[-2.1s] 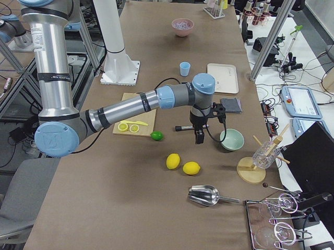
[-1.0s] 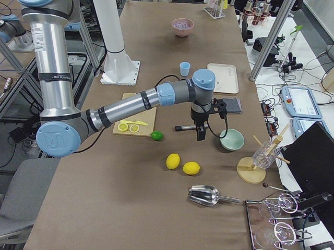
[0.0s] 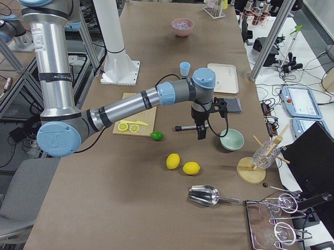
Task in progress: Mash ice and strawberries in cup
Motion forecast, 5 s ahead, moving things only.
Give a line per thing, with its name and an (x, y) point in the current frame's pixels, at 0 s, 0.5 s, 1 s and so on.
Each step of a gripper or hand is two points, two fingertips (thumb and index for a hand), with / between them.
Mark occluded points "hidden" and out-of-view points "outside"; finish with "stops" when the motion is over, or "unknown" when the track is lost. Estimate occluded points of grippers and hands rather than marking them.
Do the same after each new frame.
robot's left gripper: outside outside outside/(205, 1) (202, 4)/(200, 9) (197, 14)/(193, 18) (192, 21)/(187, 24) (187, 24)/(181, 26) (184, 26)/(178, 28) stops

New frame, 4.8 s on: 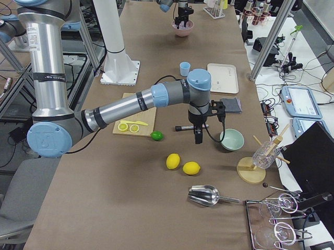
clear ice cube: (182, 26) (182, 26) (182, 26) (186, 24) (191, 22) (195, 22) (197, 25) (196, 34) (194, 44) (192, 52) (190, 56)
robot's left gripper: (184, 28)/(178, 30) (183, 29)/(179, 31) (183, 28)/(179, 29) (186, 25)/(183, 26) (192, 22)/(189, 23) (197, 21)/(194, 22) (198, 25)/(195, 26) (197, 33)/(195, 33) (196, 46)/(193, 46) (193, 53)/(190, 53) (192, 57)/(189, 58)

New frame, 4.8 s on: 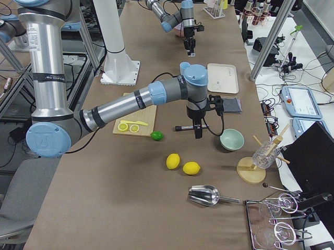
clear ice cube: (192, 55) (189, 59) (187, 61) (185, 63) hidden hidden hidden hidden hidden hidden hidden
robot's left gripper: (192, 55)/(190, 56) (190, 60)/(187, 61) (187, 62)/(184, 63) (187, 63)/(183, 64) (188, 61)/(183, 62) (193, 51)/(187, 53) (202, 37)/(196, 38) (203, 27)/(197, 29) (200, 19)/(193, 21) (196, 16)/(189, 18) (191, 17)/(184, 18)
robot's right gripper: (195, 122)/(198, 138) (194, 123)/(197, 139) (192, 126)/(194, 142) (192, 126)/(195, 142) (192, 126)/(194, 142) (192, 126)/(194, 141) (191, 125)/(194, 141) stops

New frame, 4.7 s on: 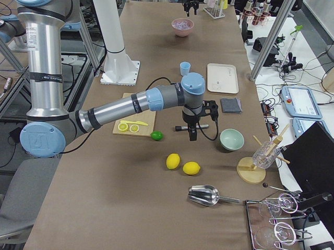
clear ice cube: (182, 24) (182, 24) (182, 24) (182, 24) (182, 24) (182, 24) (182, 24) (187, 24) (193, 24) (196, 26) (192, 38)
robot's left gripper: (195, 16)/(188, 18) (189, 18)/(182, 19) (185, 22)/(178, 23) (184, 24)/(178, 24) (184, 24)/(178, 25) (184, 25)/(178, 25) (182, 25)/(180, 25) (186, 25)/(183, 25) (193, 25)/(191, 25) (197, 26)/(195, 26) (194, 34)/(191, 34)

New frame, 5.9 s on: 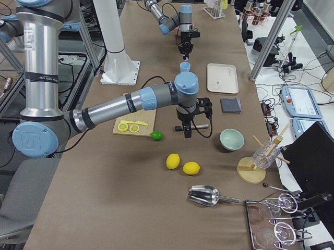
robot's left gripper: (187, 59)/(185, 60) (186, 62)/(184, 63) (187, 63)/(184, 64) (191, 59)/(183, 61) (198, 46)/(191, 48) (204, 24)/(198, 25) (205, 12)/(199, 14) (207, 3)/(201, 5) outside outside outside
robot's right gripper: (184, 120)/(187, 136) (185, 119)/(187, 135) (185, 118)/(188, 134) (185, 118)/(188, 134) (185, 119)/(188, 135) (191, 113)/(195, 128) (201, 105)/(206, 118) (204, 95)/(210, 107) (199, 86)/(204, 96) (193, 85)/(198, 95) (191, 90)/(195, 99)

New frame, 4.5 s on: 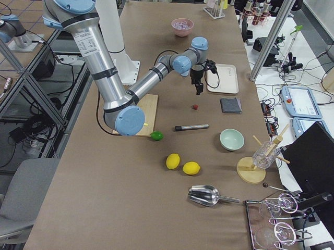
red strawberry: (195, 107) (195, 107) (195, 107) (195, 107) (195, 107) (195, 107) (195, 107) (196, 106) (200, 100) (204, 88) (207, 76)
hand on the left: outside outside outside outside outside outside outside (320, 20)/(317, 22) (312, 18)/(309, 20) (305, 19)/(302, 20) (301, 20)/(298, 21)
hand on the right: outside outside outside outside outside outside outside outside (320, 39)/(317, 43) (320, 42)/(317, 46) (319, 45)/(317, 49)
robot's right gripper: (193, 85)/(198, 95) (191, 90)/(195, 100) (193, 97)/(197, 105) (198, 101)/(201, 110) (197, 101)/(199, 110) (195, 103)/(197, 110) (195, 104)/(197, 110) (195, 105)/(196, 110) (198, 101)/(199, 105) (205, 86)/(206, 90) (206, 69)/(207, 73)

